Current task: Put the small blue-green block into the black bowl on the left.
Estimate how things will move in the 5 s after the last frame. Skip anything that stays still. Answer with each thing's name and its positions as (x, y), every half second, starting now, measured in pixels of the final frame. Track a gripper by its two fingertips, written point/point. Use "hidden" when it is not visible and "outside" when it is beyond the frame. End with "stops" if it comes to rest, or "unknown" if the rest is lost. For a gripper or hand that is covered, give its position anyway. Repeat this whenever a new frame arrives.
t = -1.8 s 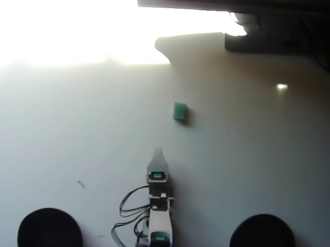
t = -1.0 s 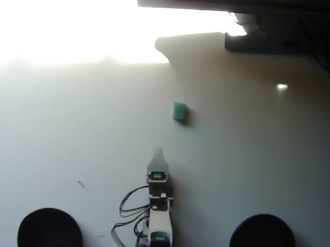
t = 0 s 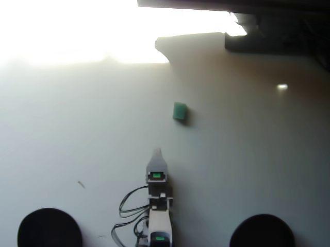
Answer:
small blue-green block: (180, 111) (180, 111) (180, 111) (180, 111) (175, 112) (152, 118) (128, 123) (92, 142) (53, 189) (45, 236) (49, 243)
gripper: (158, 143)/(157, 158) (160, 142)/(160, 157) (161, 126)/(170, 138) (169, 107)/(181, 117) (177, 98)/(189, 108) (176, 101)/(180, 104) (132, 108)/(137, 109) (88, 138)/(93, 137) (48, 186)/(52, 182) (43, 240)/(46, 235) (47, 246)/(50, 241)

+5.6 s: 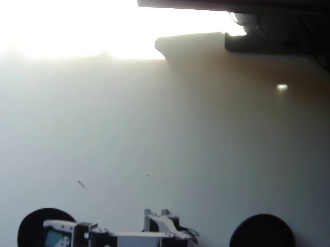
gripper: (39, 246)/(50, 228) (46, 186)/(62, 181) (116, 137)/(124, 148) (160, 151)/(158, 165) stops

